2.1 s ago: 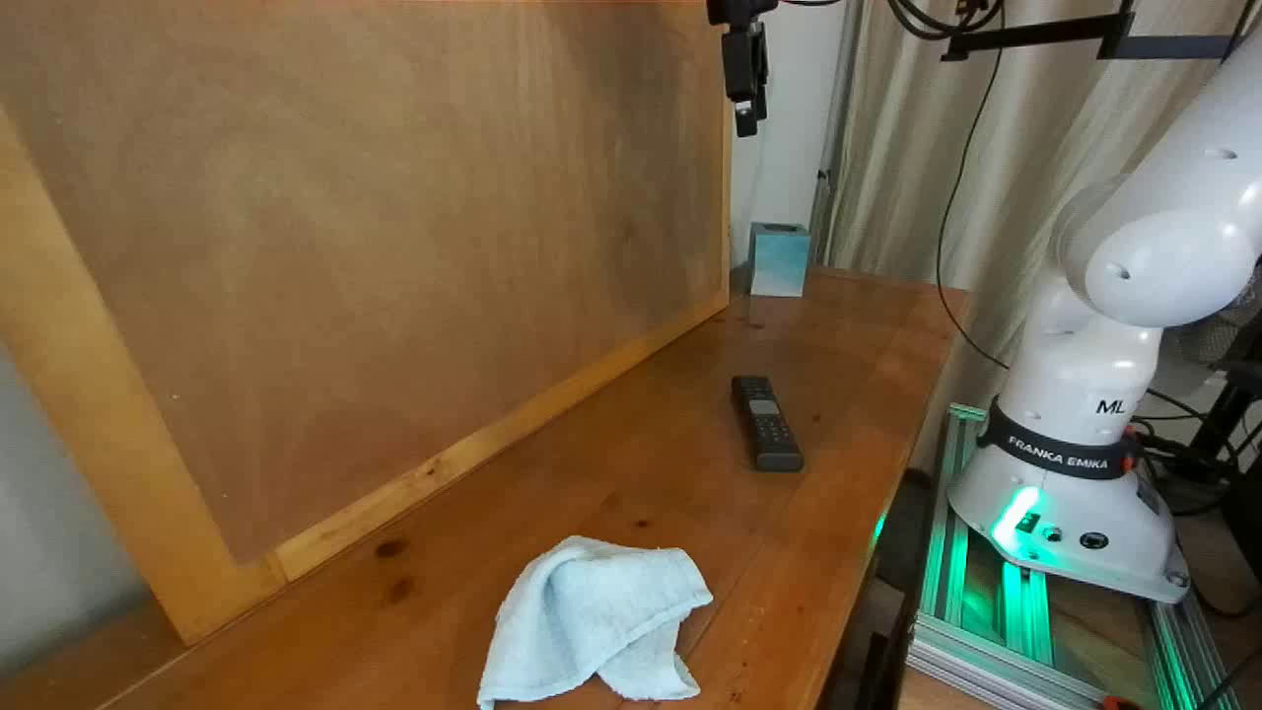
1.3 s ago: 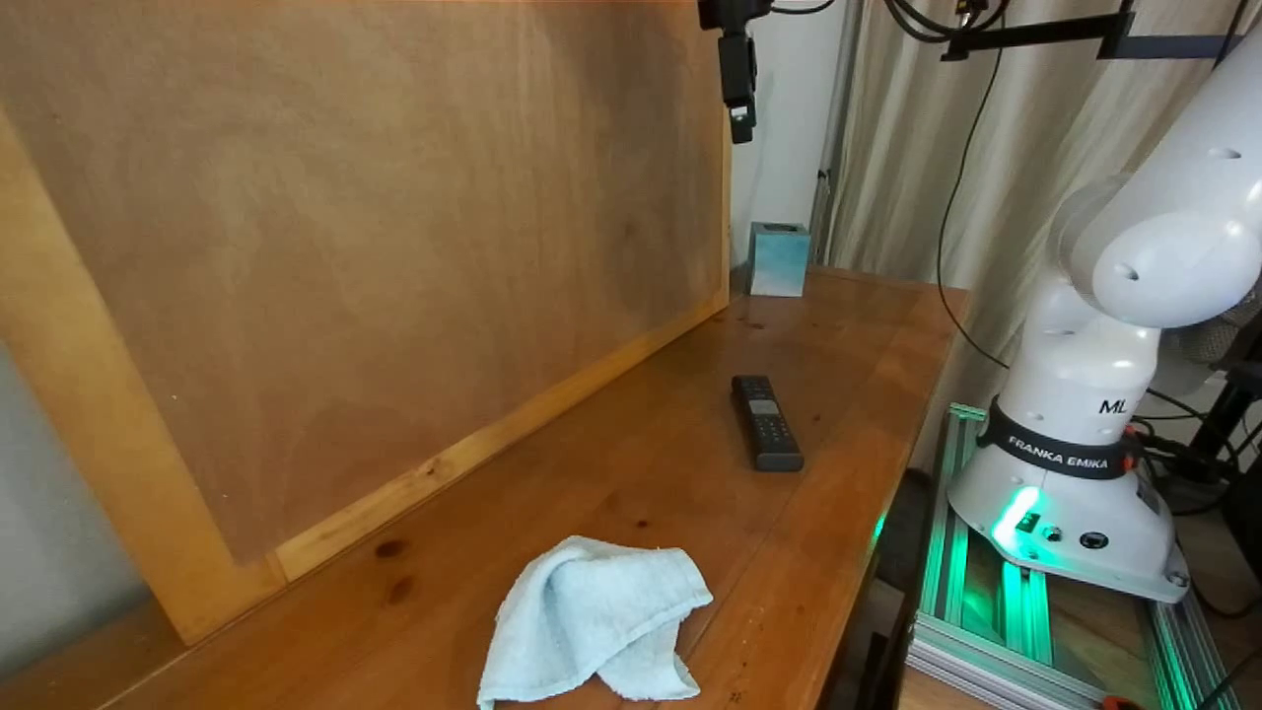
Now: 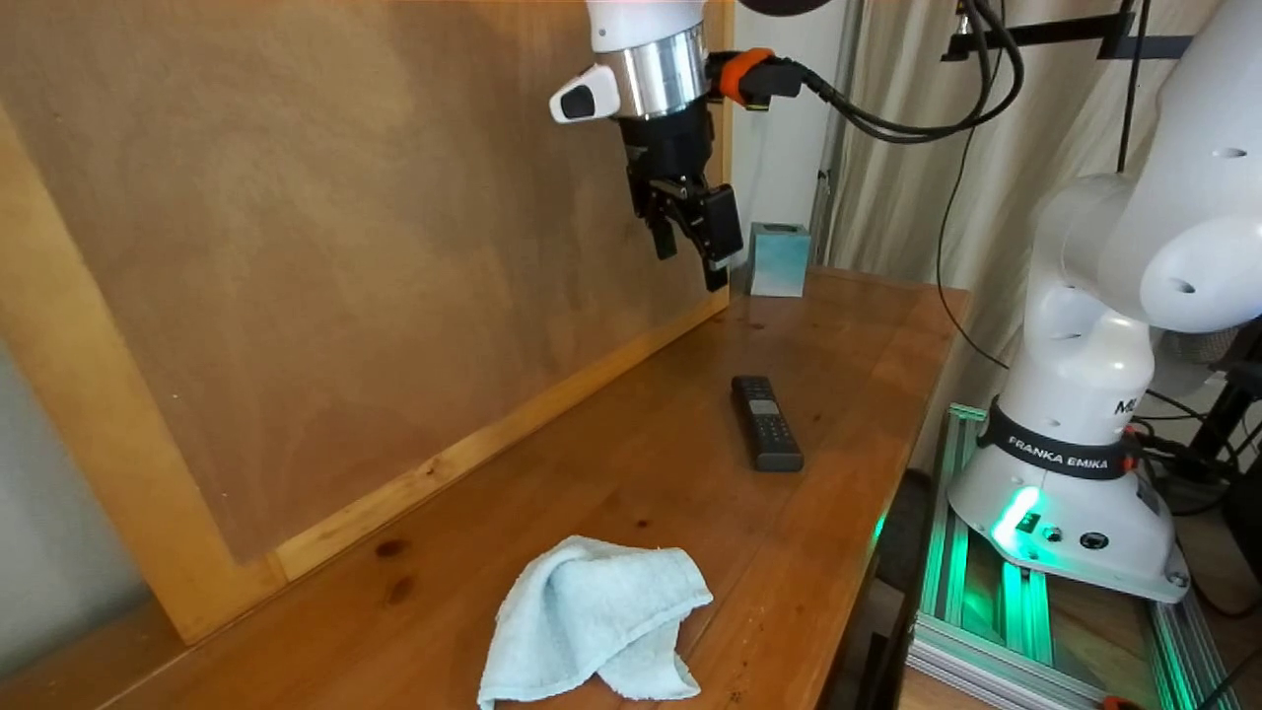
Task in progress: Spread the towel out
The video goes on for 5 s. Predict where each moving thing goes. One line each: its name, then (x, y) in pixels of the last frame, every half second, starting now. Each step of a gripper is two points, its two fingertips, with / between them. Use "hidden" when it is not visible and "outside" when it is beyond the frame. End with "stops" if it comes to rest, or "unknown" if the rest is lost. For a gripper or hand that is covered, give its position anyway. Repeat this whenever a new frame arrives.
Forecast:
gripper: (669, 254)/(713, 284) (626, 314)/(691, 334) (578, 342)/(658, 360) (574, 408)/(658, 421) (568, 450)/(661, 450) (567, 450)/(660, 450) (498, 452)/(584, 488) (518, 498)/(586, 564) (520, 500)/(587, 568) (521, 499)/(577, 570) (536, 506)/(584, 578)

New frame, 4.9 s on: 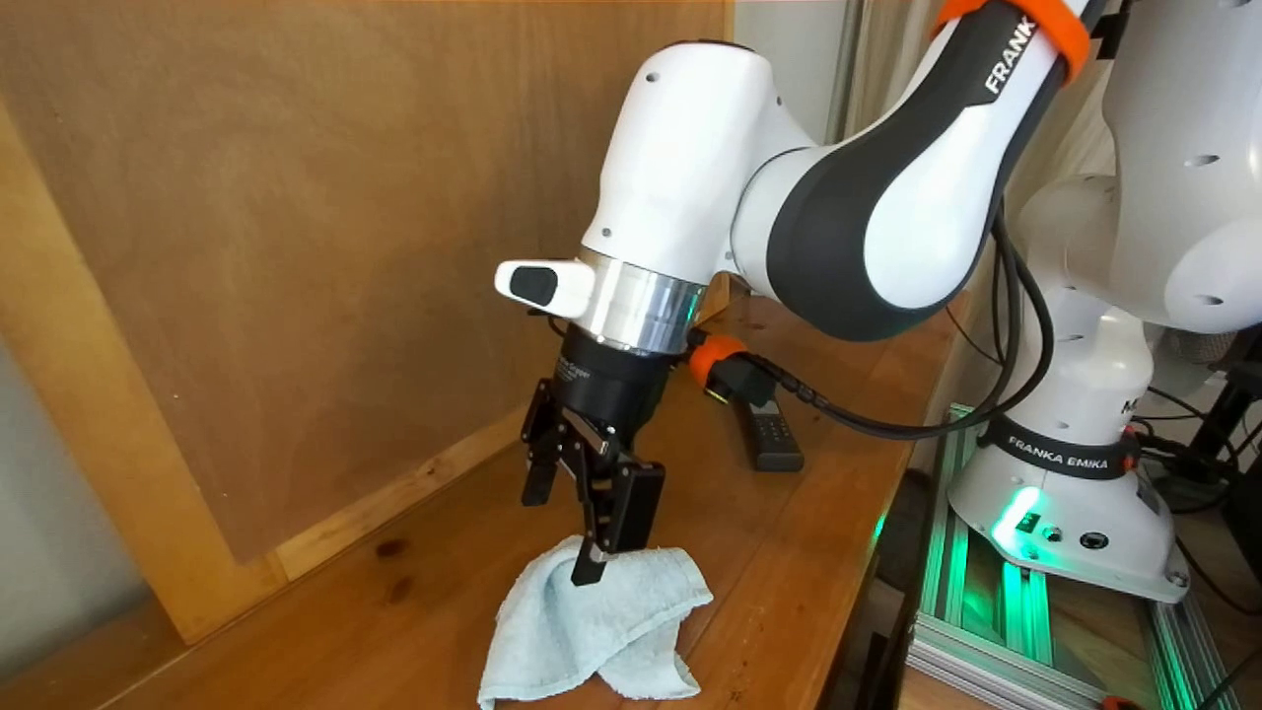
light blue towel: (594, 621) (594, 621) (594, 622) (595, 623) (587, 549) (584, 493) (586, 473) (587, 457) (564, 491) stops
gripper: (534, 504)/(581, 576) (548, 530)/(588, 590) (561, 566)/(576, 588) (568, 581)/(570, 584) (556, 494)/(558, 498) (558, 438)/(560, 442) (580, 377)/(581, 382) (570, 401)/(571, 405) (543, 451)/(545, 459) (540, 461)/(555, 512) (564, 464)/(588, 562)

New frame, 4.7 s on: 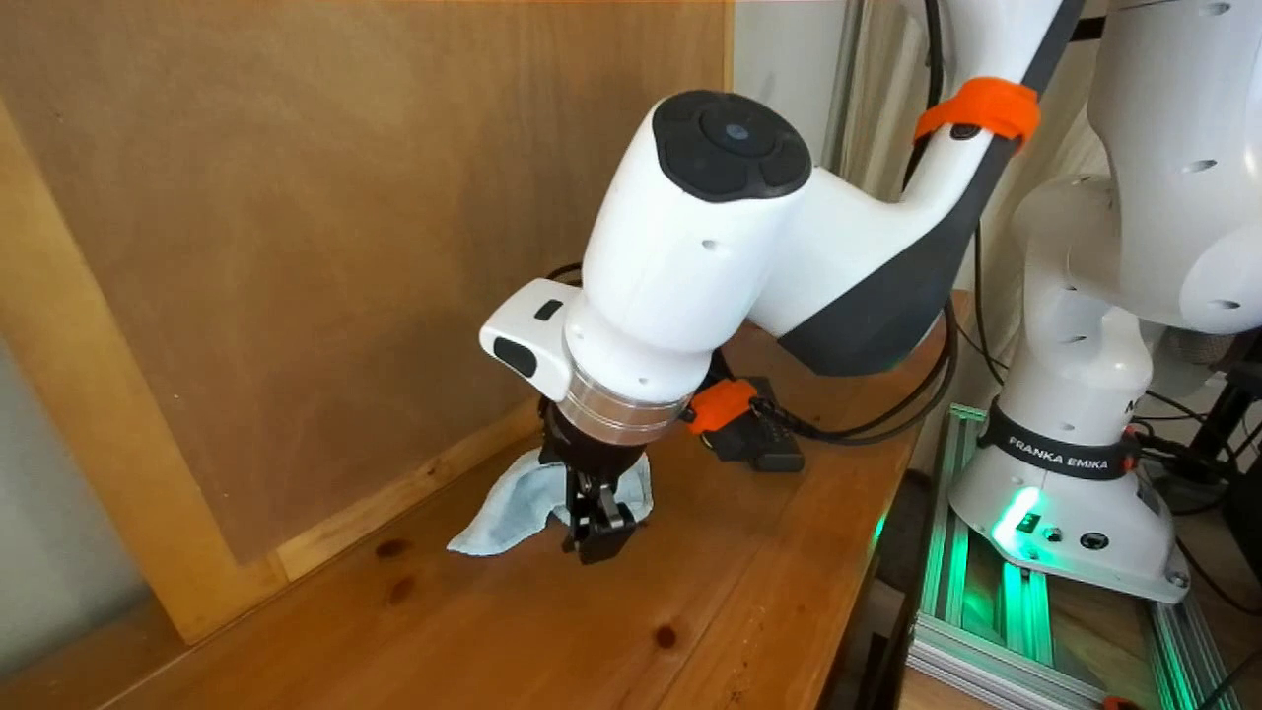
light blue towel: (556, 495) (556, 495) (556, 495) (556, 495) (556, 495) (556, 495) (556, 495) (556, 496) (553, 500) (532, 525) (510, 551)
gripper: (547, 463)/(568, 541) (575, 456)/(597, 554) (556, 432)/(576, 522) (563, 432)/(583, 520) (573, 450)/(591, 531) (564, 468)/(581, 545) (555, 460)/(566, 523) (550, 466)/(557, 511) (550, 477)/(556, 515) (548, 500)/(548, 502) (529, 536)/(530, 538)

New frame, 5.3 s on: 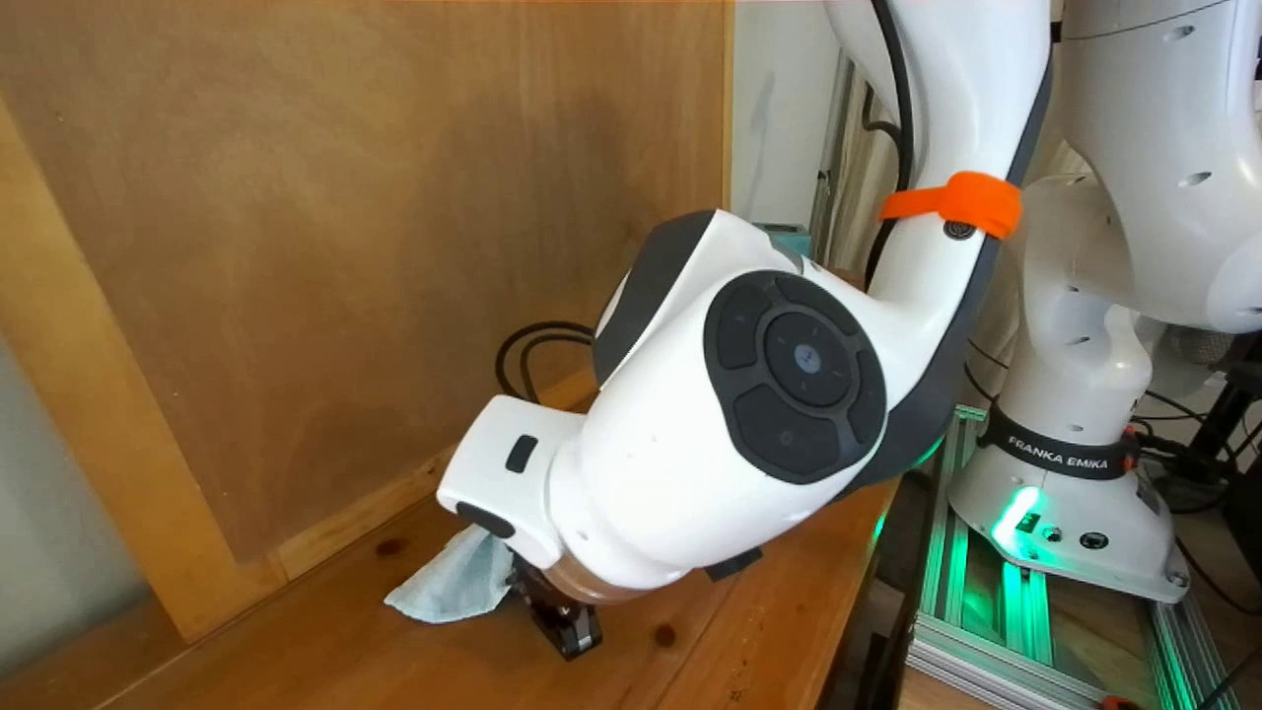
light blue towel: (499, 564) (487, 586) (546, 536) (545, 528) (531, 558) (496, 594) (480, 614) (466, 636) (472, 639) (479, 632) (483, 629)
gripper: (516, 583)/(517, 585) (507, 589)/(508, 592) (510, 462)/(511, 464) (514, 411)/(515, 414) (464, 485)/(465, 488) (437, 522)/(438, 525) (421, 576)/(422, 579) (404, 676)/(404, 680) outside (410, 676)/outside (563, 544)/(620, 698)

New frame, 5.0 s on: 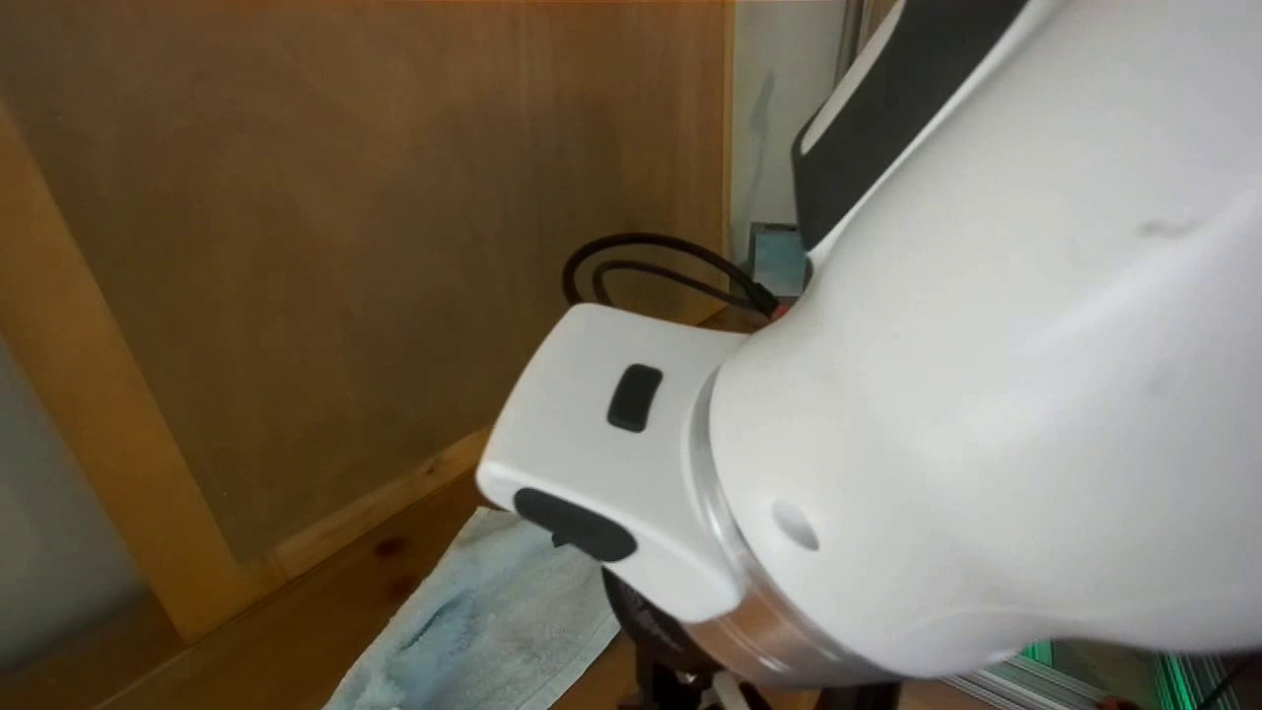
gripper: (563, 544)/(620, 698) (592, 525)/(655, 666) (592, 525)/(655, 666) (577, 527)/(631, 677) (575, 499)/(606, 626) (590, 539)/(599, 588) (599, 549)/(599, 550) (585, 550)/(585, 551) (585, 559)/(585, 560) (590, 577)/(590, 578) (574, 599)/(574, 600)

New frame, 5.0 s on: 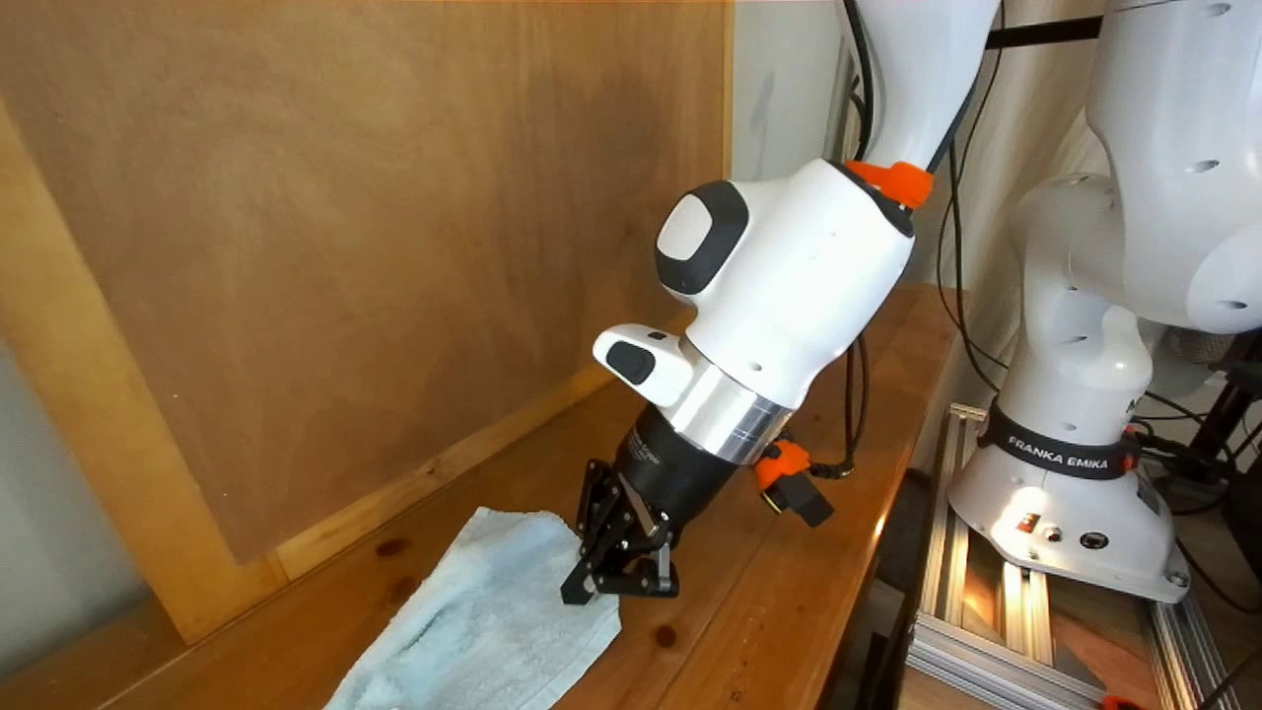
light blue towel: (483, 629) (481, 629) (515, 622) (553, 614) (596, 605) (631, 598) (631, 598) (631, 598) (627, 599) (619, 602) (610, 605)
gripper: (574, 599)/(574, 600) (572, 614)/(572, 615) (601, 602)/(601, 603) (671, 586)/(671, 587) (729, 567)/(729, 574) (682, 480)/(689, 540) (595, 368)/(574, 439) (578, 466)/(567, 492) (569, 535)/(568, 536) (559, 546)/(559, 547) (532, 543)/(532, 544)

